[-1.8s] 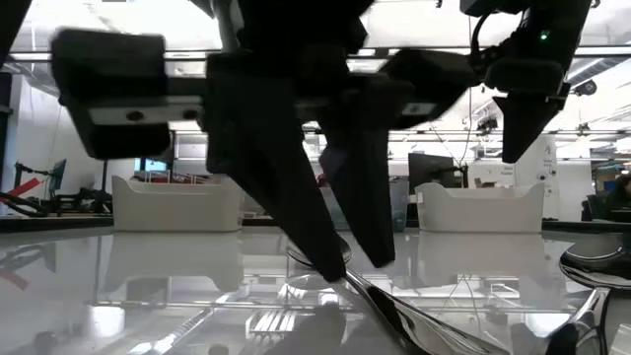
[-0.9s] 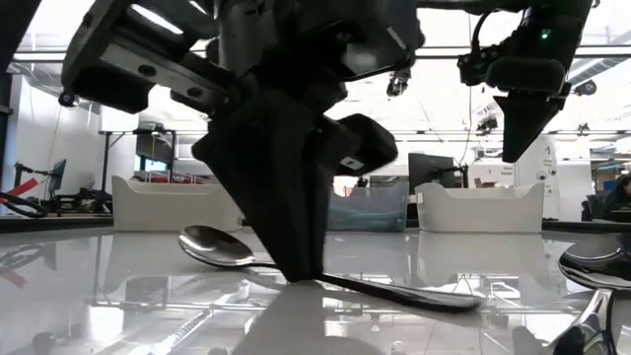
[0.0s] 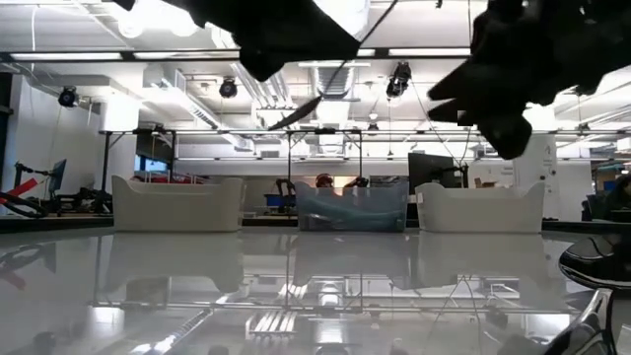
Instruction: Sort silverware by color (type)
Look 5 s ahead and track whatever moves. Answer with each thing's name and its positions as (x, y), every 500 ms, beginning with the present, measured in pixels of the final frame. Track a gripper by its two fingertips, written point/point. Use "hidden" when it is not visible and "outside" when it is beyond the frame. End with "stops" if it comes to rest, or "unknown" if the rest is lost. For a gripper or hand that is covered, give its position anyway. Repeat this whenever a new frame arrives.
silver spoon: (333, 77) (347, 71) (353, 74) (360, 77) (382, 127) (404, 177) (443, 182) (472, 205) (482, 228) stops
robot's left gripper: (351, 49)/(351, 49) (358, 43)/(358, 43) (369, 54)/(369, 54) (366, 53)/(366, 53) (390, 49)/(390, 49) (389, 52)/(389, 52) (379, 54)/(379, 54) (361, 34)/(361, 34) (359, 38)/(359, 38) (357, 40)/(357, 40) (350, 47)/(350, 47)
robot's right gripper: (432, 100)/(432, 115) (383, 100)/(387, 117) (364, 84)/(373, 100) (363, 84)/(373, 100) (362, 90)/(371, 103) (375, 110)/(375, 110) (418, 135)/(418, 136) (442, 123)/(442, 123) (471, 165)/(471, 165) (501, 211)/(490, 207) (516, 255)/(506, 250)

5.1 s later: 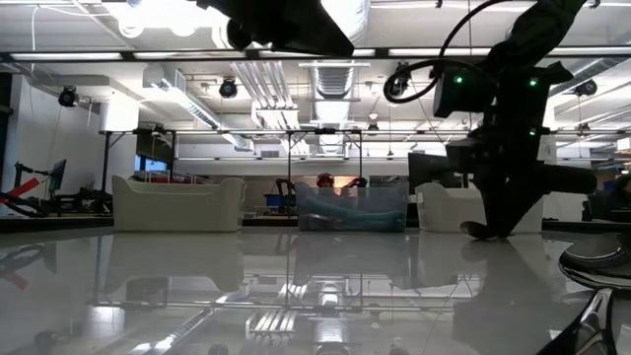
silver spoon: (483, 232) (468, 233) (463, 233) (460, 233) (451, 232) (449, 232) (448, 232) stops
robot's left gripper: (346, 48)/(346, 48) (341, 36)/(341, 36) outside outside outside outside outside outside stops
robot's right gripper: (520, 262)/(513, 259) (495, 251)/(495, 251) (481, 234)/(480, 233) (476, 237)/(468, 233) (470, 232)/(463, 229) (453, 227)/(446, 224) (455, 237)/(449, 234) (458, 230)/(451, 228) (453, 232)/(446, 230) (452, 230)/(445, 227) (452, 227)/(446, 224)

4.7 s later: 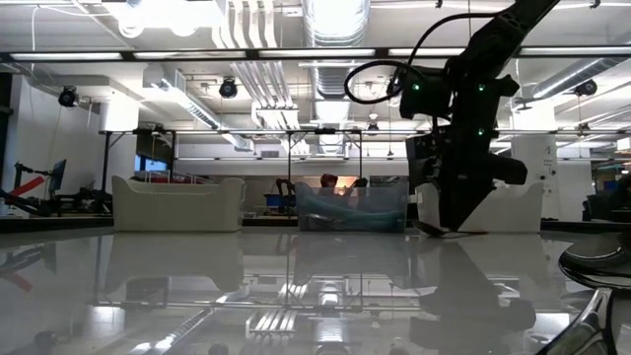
silver spoon: (444, 232) (444, 232) (444, 232) (444, 232) (446, 232) (449, 188) (452, 153) hidden hidden hidden hidden
robot's right gripper: (452, 228)/(445, 225) (452, 227)/(446, 224) (459, 233)/(453, 231) (454, 233)/(448, 231) (471, 261)/(469, 260) (465, 232)/(465, 232) (452, 155)/(452, 155) (480, 197)/(481, 197) (474, 168)/(475, 170) (516, 132)/(502, 141) (570, 78)/(514, 113)

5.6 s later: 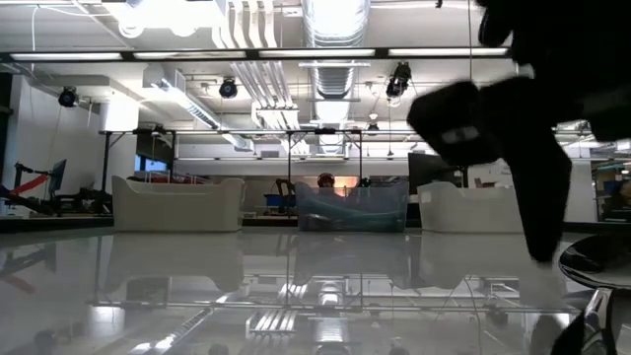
silver spoon: (596, 296) (562, 303) (550, 285) (496, 199) (493, 160) hidden hidden hidden hidden hidden hidden
robot's left gripper: outside outside outside outside outside outside outside (167, 20)/(167, 20) outside outside outside
robot's right gripper: outside/(559, 246) outside (609, 328)/(607, 327) (498, 199)/(498, 199) (475, 154)/(475, 154) (476, 168)/(476, 166) (465, 171)/(468, 172) (464, 164)/(464, 167) (438, 159)/(438, 162) (439, 175)/(439, 178) (439, 177)/(438, 179)

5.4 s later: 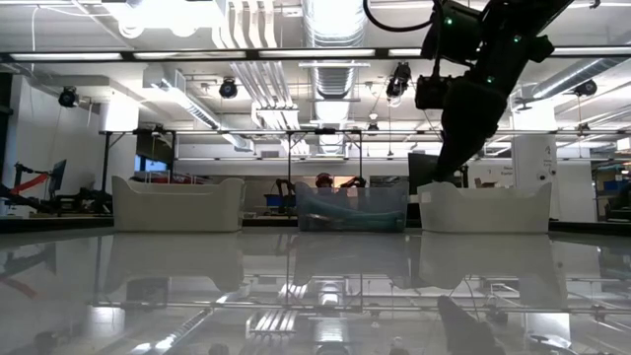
dark metal utensil: hidden hidden (133, 168) (162, 159) hidden hidden hidden hidden hidden hidden hidden
robot's left gripper: outside outside (51, 172)/(51, 172) (200, 140)/(200, 140) (184, 167)/(184, 168) (197, 164)/(201, 169) (229, 92)/(232, 93) (181, 29)/(180, 24) (161, 64)/(159, 58) (149, 104)/(144, 97) (140, 137)/(135, 132)
robot's right gripper: (437, 176)/(437, 178) (416, 164)/(417, 167) (409, 163)/(410, 166) (416, 199)/(417, 201) (414, 191)/(416, 193) (421, 163)/(421, 166) (450, 144)/(449, 147) (458, 144)/(459, 147) (469, 166)/(470, 168) (471, 171)/(473, 174) (472, 171)/(474, 174)

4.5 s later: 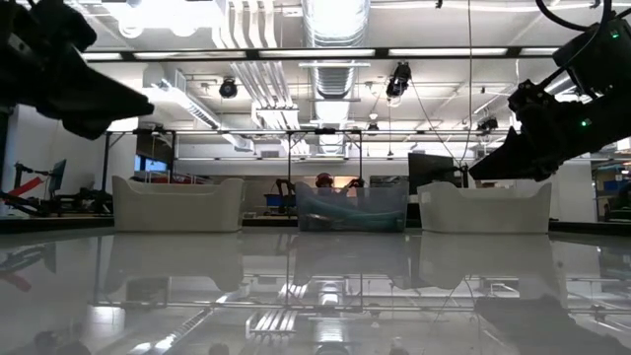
robot's left gripper: (149, 104)/(144, 97) (140, 137)/(135, 132) (140, 143)/(135, 138) (147, 83)/(142, 73) (148, 51)/(145, 39) (152, 55)/(149, 44) stops
robot's right gripper: (471, 171)/(473, 174) (472, 171)/(474, 174) (472, 172)/(474, 174) (471, 166)/(473, 169) (469, 120)/(471, 126) (470, 113)/(473, 120) stops

